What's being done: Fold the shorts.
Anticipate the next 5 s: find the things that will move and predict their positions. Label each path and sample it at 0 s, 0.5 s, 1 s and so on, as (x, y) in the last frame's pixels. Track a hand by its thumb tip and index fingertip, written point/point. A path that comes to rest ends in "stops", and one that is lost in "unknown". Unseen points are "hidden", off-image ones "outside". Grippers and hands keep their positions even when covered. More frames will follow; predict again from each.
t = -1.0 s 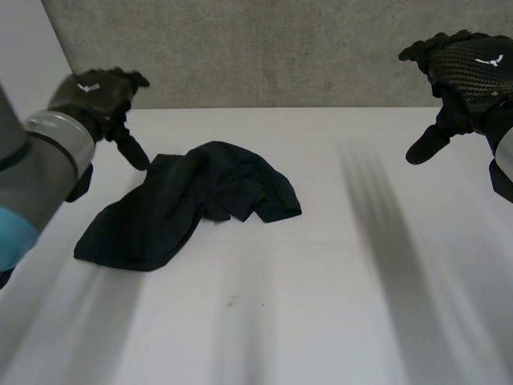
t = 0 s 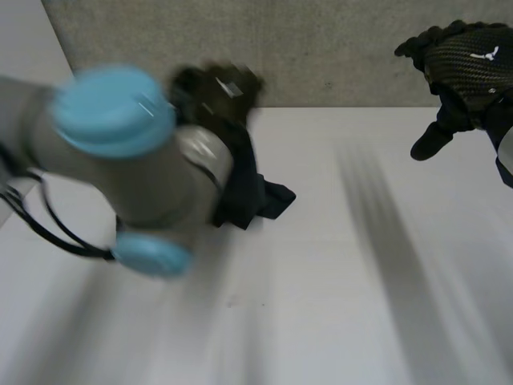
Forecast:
dark shorts: (212, 178) (248, 201) (278, 218) (278, 187) (268, 92) (276, 212) (277, 238) (277, 237) (278, 238) (281, 261) (292, 210)
left robot hand: (240, 132)/(260, 87) (205, 176)/(223, 118) (179, 213)/(196, 153) (191, 217)/(204, 192) outside (192, 137)/(200, 70) (170, 252)/(189, 183) (164, 327)/(185, 276) (158, 319)/(175, 281) (137, 328)/(159, 281) (201, 171)/(210, 146)
right robot hand: (416, 156)/(397, 53) (392, 190)/(370, 110) (367, 217)/(346, 162) (350, 213)/(337, 192) outside (360, 132)/(354, 65) (364, 264)/(340, 197) (380, 302)/(360, 264) (396, 290)/(375, 253) (428, 299)/(392, 262) (383, 176)/(371, 151)

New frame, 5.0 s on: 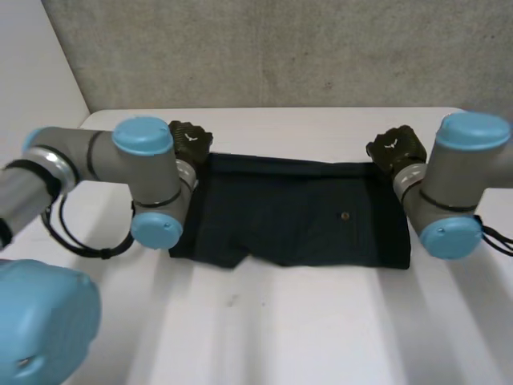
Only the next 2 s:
dark shorts: (292, 210) (299, 215) (297, 218) (262, 228) (254, 232)
left robot hand: (200, 170)/(209, 146) (212, 199)/(223, 142) (192, 225)/(208, 158) (173, 192)/(182, 115) (197, 232)/(202, 172)
right robot hand: (383, 175)/(371, 152) (393, 205)/(376, 146) (392, 245)/(382, 214) (265, 247)/(242, 210) (262, 243)/(244, 204)

